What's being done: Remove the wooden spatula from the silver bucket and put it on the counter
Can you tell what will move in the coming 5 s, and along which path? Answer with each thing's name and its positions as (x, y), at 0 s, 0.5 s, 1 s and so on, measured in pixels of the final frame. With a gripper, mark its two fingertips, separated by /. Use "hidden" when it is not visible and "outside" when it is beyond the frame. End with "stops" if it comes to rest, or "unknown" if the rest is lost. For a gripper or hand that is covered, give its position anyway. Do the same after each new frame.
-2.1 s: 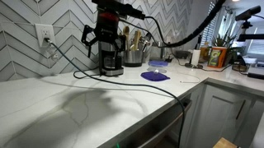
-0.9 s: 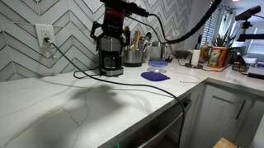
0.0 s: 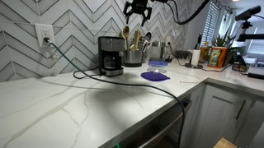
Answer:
wooden spatula: (135, 47) (135, 47) (135, 47) (135, 47) (135, 47) (135, 47) (135, 47) (135, 47) (135, 47) (135, 47) (135, 41)
gripper: (141, 27)/(128, 25) (140, 27)/(127, 25) (140, 26)/(126, 24) (142, 27)/(130, 25) (149, 27)/(138, 25) (149, 29)/(139, 28) (146, 31)/(137, 30) (140, 33)/(136, 32) (137, 33)/(135, 33) (136, 33)/(135, 33) (136, 27)/(135, 27)

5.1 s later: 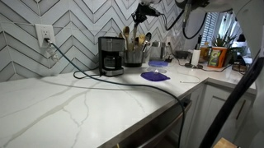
wooden spatula: (134, 40) (135, 35) (137, 29) (140, 24) (146, 22) (155, 25) (156, 34) (155, 41) (156, 43) (159, 48) (158, 55)
gripper: (136, 26)/(135, 26) (136, 21)/(136, 21) (139, 15)/(138, 15) (141, 7)/(140, 6) (146, 5)/(145, 5) (153, 7)/(152, 7) (153, 14)/(152, 15) (151, 19)/(150, 19) (149, 21)/(148, 21) (148, 26)/(148, 27) (145, 33)/(144, 34)

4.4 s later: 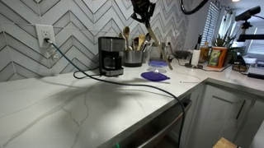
wooden spatula: (159, 46) (159, 54) (158, 61) (155, 69) (155, 69) (155, 67) (152, 67) (149, 72) (147, 77) (145, 79) (144, 82)
gripper: (148, 26)/(148, 26) (146, 31)/(145, 32) (141, 45)/(140, 45) (139, 57)/(138, 58) (139, 57)/(138, 57) (141, 54)/(140, 54) (131, 59)/(131, 60) (126, 67)/(126, 68) (126, 69)/(126, 70) (127, 67)/(124, 74) (125, 67)/(119, 79)

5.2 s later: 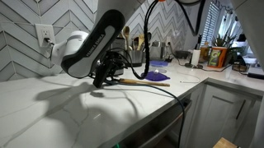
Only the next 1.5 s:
gripper: (126, 68)/(119, 80) (127, 66)/(118, 77) (129, 51)/(117, 61) (136, 33)/(123, 44)

